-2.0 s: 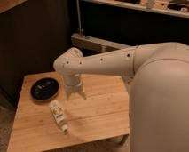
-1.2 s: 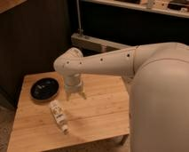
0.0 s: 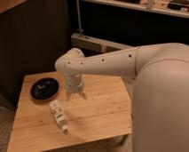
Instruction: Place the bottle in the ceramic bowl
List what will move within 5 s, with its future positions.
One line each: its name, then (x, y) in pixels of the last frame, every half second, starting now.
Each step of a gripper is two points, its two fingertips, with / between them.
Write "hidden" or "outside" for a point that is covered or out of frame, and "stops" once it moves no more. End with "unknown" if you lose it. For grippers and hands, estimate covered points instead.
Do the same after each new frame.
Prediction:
white plastic bottle: (58, 116) (58, 116) (58, 116) (58, 116) (58, 116) (58, 116) (58, 116) (56, 116) (54, 118) stops
robot's right gripper: (67, 99)/(85, 97) (77, 98)/(92, 102) (73, 100)/(87, 104) (57, 104)/(71, 105) (54, 109)/(67, 109) (51, 112)/(64, 111) (50, 113)/(63, 111) (56, 112)/(58, 112) (57, 112)/(58, 112) (53, 113)/(62, 112) (49, 113)/(67, 110)

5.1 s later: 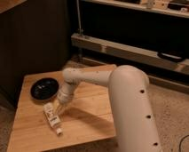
white plastic bottle: (53, 118) (53, 118) (53, 118) (53, 118) (53, 118) (53, 118) (55, 118) (65, 112) (72, 106) (70, 101) (65, 90)
robot's right gripper: (49, 113)/(67, 110) (55, 111)/(74, 107) (51, 113)/(71, 108) (39, 119)/(59, 113) (36, 123)/(56, 115) (44, 121)/(56, 117) (53, 118)/(55, 118) (66, 112)/(67, 112) (74, 105)/(75, 105) (72, 101)/(73, 101) (67, 89)/(68, 89)

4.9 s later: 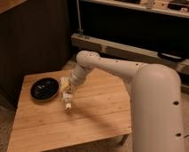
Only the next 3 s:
white plastic bottle: (66, 92) (57, 81) (56, 79) (55, 78) (55, 78) (51, 80) (43, 83)
robot's right gripper: (67, 92)/(69, 92) (58, 80)/(59, 81) (55, 78)/(56, 78) (51, 77)/(56, 79) (49, 75)/(62, 81) (50, 75)/(63, 81) (51, 76)/(65, 82)

